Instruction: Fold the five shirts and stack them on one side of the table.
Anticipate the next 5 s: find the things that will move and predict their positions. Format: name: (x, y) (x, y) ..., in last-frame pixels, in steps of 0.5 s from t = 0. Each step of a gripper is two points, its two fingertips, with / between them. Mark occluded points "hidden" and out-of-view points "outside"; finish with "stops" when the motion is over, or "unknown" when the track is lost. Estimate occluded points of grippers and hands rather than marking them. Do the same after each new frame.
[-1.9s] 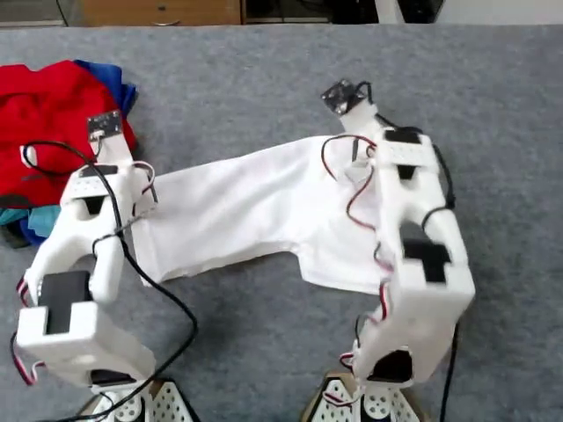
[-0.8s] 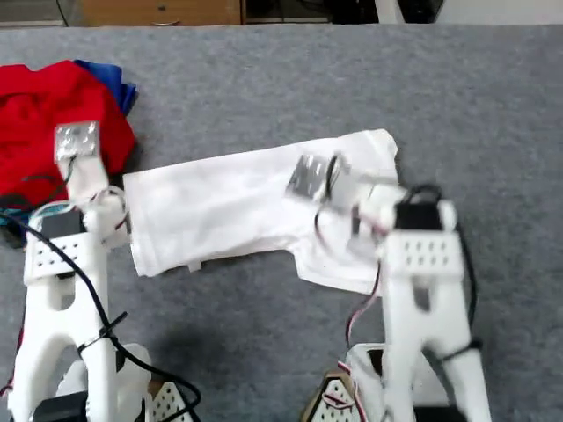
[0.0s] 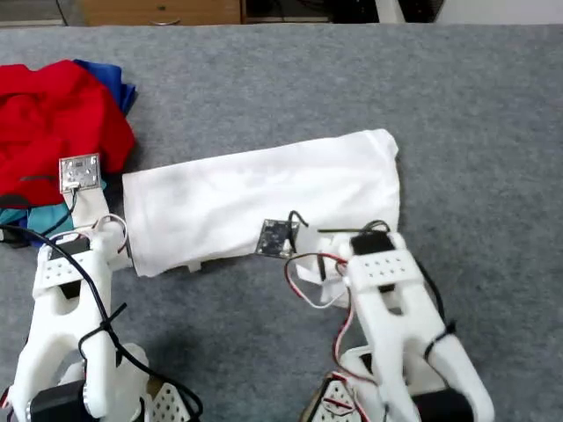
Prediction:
white shirt: (271, 204) (271, 205) (270, 204) (267, 201) (264, 200) (261, 198) stops
left gripper: (118, 251)/(127, 249) (118, 251)/(127, 249) (119, 251)/(128, 250) (119, 252)/(128, 250) (119, 252)/(128, 250) (120, 252)/(128, 250) (120, 252)/(128, 251) (120, 252)/(128, 251) (120, 252)/(128, 251) (101, 240)/(124, 234) (119, 241)/(152, 231)
right gripper: (309, 283)/(323, 266) (313, 282)/(322, 272) (313, 252)/(319, 247) (312, 202)/(318, 196) (319, 188)/(327, 179) (326, 173)/(336, 162) (321, 179)/(334, 167) (312, 197)/(327, 184) (350, 185)/(359, 178) (364, 162)/(371, 155) (368, 146)/(374, 140)

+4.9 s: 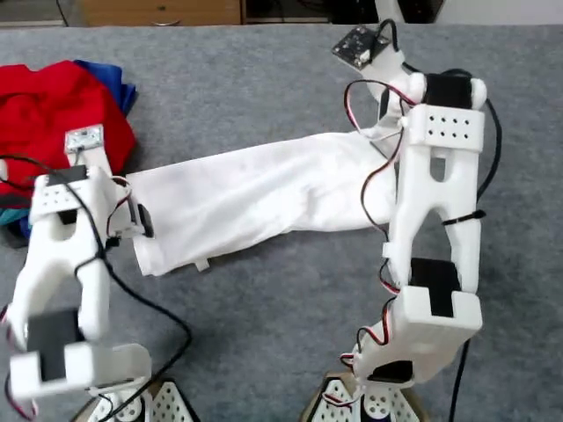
white shirt: (259, 198) (259, 198) (259, 198) (259, 198) (266, 196) (298, 189) (324, 183) (327, 181) stops
left gripper: (118, 239)/(150, 230) (124, 246)/(158, 235) (133, 240)/(157, 232) (141, 233)/(156, 228) (168, 222)/(175, 221) (268, 194)/(274, 194) (347, 169)/(356, 170) (347, 156)/(368, 157) (329, 145)/(354, 146) (260, 149)/(269, 147) (260, 156)/(267, 154)
right gripper: (368, 143)/(374, 137) (367, 157)/(373, 152) (372, 155)/(378, 150) (376, 153)/(383, 148) (390, 152)/(397, 148) (442, 154)/(449, 154) (484, 156)/(491, 158) (484, 156)/(491, 158) (479, 150)/(486, 152) (442, 138)/(449, 137) (392, 175)/(399, 173)

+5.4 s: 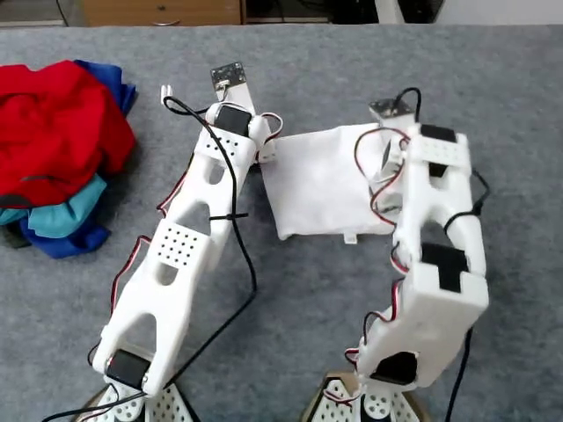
white shirt: (332, 182) (332, 182) (332, 182) (333, 183) (333, 183) (333, 183) (333, 183) (334, 181) (360, 178) (458, 173) (464, 181)
left gripper: (261, 159)/(268, 156) (261, 159)/(268, 156) (259, 158)/(266, 156) (257, 157)/(264, 155) (251, 155)/(258, 153) (239, 152)/(247, 149) (219, 144)/(226, 140) stops
right gripper: (380, 204)/(387, 202) (362, 131)/(369, 127) (381, 131)/(388, 128) (399, 132)/(406, 129) (405, 142)/(415, 140) (396, 166)/(410, 164) (363, 207)/(378, 205) (360, 200)/(368, 199) (390, 189)/(398, 190) (495, 187)/(502, 190) (504, 175)/(519, 179)

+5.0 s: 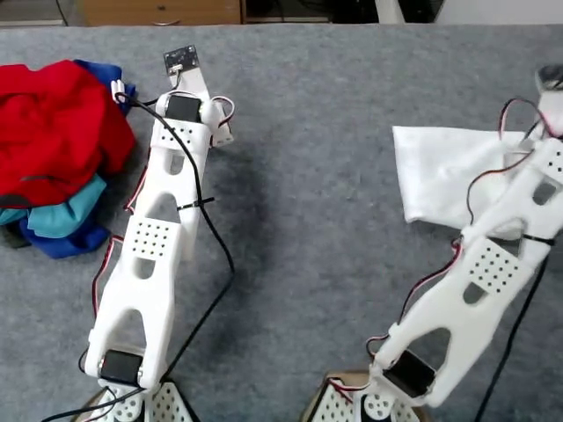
red shirt with dark print: (55, 134) (55, 133) (61, 125) (88, 89) (130, 97) (197, 174) (250, 236) (250, 239) (275, 252) (303, 271) (311, 277)
left gripper: (217, 141)/(224, 137) (109, 125)/(118, 120) (27, 104)/(38, 97) (52, 59)/(62, 56) (66, 61)/(81, 57) (63, 131)/(91, 121) (55, 204)/(94, 189) (65, 249)/(102, 231) (71, 261)/(108, 242) (71, 259)/(108, 241) (90, 237)/(130, 225)
right gripper: (504, 175)/(519, 179) (516, 158)/(533, 166) (521, 147)/(540, 156) (499, 157)/(520, 161) (448, 164)/(471, 162) (352, 168)/(377, 158) (256, 170)/(282, 153) (240, 178)/(253, 169) (293, 205)/(300, 200) (331, 258)/(342, 249) (378, 258)/(396, 241)

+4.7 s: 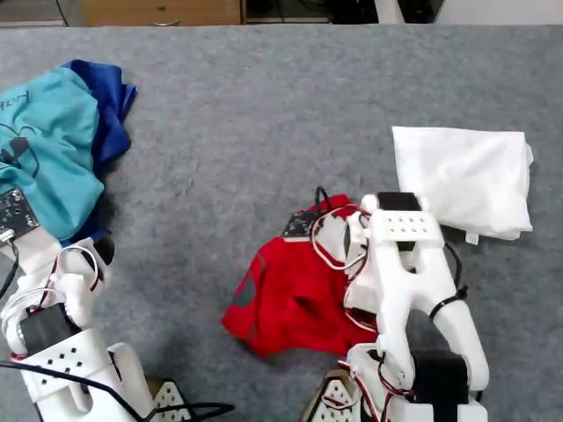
red shirt with dark print: (311, 279) (311, 277) (311, 277) (311, 277) (311, 277) (311, 277) (311, 272) (308, 222) (222, 162) (178, 192) (213, 224)
left gripper: (71, 258)/(108, 240) (99, 231)/(140, 221) (113, 235)/(152, 225) (121, 237)/(160, 228) (115, 239)/(155, 228) (106, 239)/(145, 227) (103, 234)/(142, 223) (102, 232)/(141, 221) (52, 228)/(89, 212) (23, 225)/(58, 207) (38, 217)/(75, 199)
right gripper: (334, 283)/(347, 273) (385, 243)/(404, 225) (344, 210)/(367, 199) (321, 195)/(345, 187) (321, 200)/(342, 193) (318, 198)/(332, 195) (326, 182)/(333, 180) (330, 88)/(338, 85) (176, 25)/(185, 20) (193, 90)/(200, 84) (334, 166)/(341, 159)

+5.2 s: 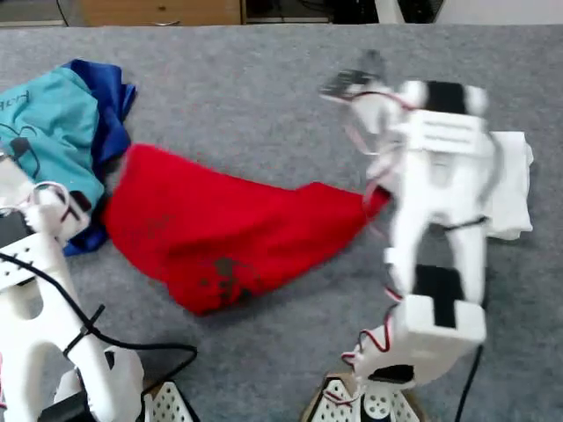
red shirt with dark print: (231, 228) (258, 233) (258, 234) (258, 235) (258, 235) (238, 202) (222, 198) (219, 219) (220, 225) stops
left gripper: (48, 214)/(84, 195) (135, 176)/(172, 158) (183, 141)/(218, 126) (188, 164)/(219, 153) (197, 152)/(204, 149) (149, 91)/(157, 88) (102, 139)/(110, 134) (111, 234)/(119, 230) (107, 261)/(117, 257) (81, 242)/(97, 236) (60, 227)/(81, 220)
right gripper: (377, 190)/(384, 184) (410, 226)/(416, 221) (393, 247)/(399, 242) (382, 246)/(388, 241) (382, 246)/(388, 241) (367, 172)/(374, 168) (321, 132)/(328, 127) (305, 187)/(312, 182) (311, 219)/(318, 214) (316, 226)/(323, 221) (319, 231)/(326, 226)

